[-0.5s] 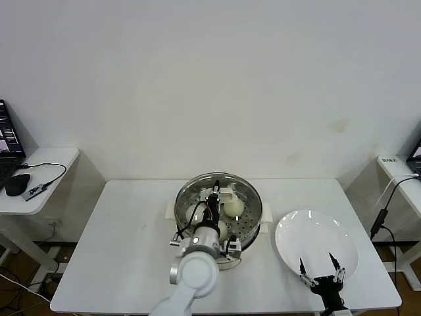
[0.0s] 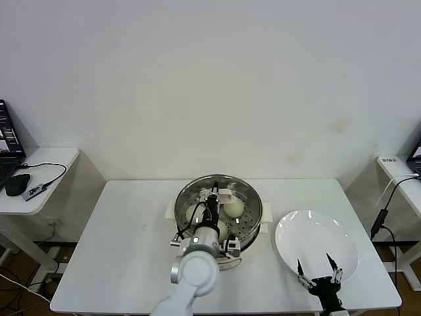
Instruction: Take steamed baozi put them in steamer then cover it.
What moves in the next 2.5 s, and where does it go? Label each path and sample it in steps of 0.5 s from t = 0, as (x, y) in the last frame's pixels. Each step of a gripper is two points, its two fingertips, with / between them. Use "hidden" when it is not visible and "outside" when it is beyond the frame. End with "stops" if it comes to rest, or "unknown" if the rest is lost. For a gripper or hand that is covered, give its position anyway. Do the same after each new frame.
robot's left gripper: (218, 182)/(218, 184) (219, 182)/(219, 184) (217, 179)/(218, 188) (214, 179)/(217, 199) (183, 195)/(201, 215) (123, 229)/(154, 236)

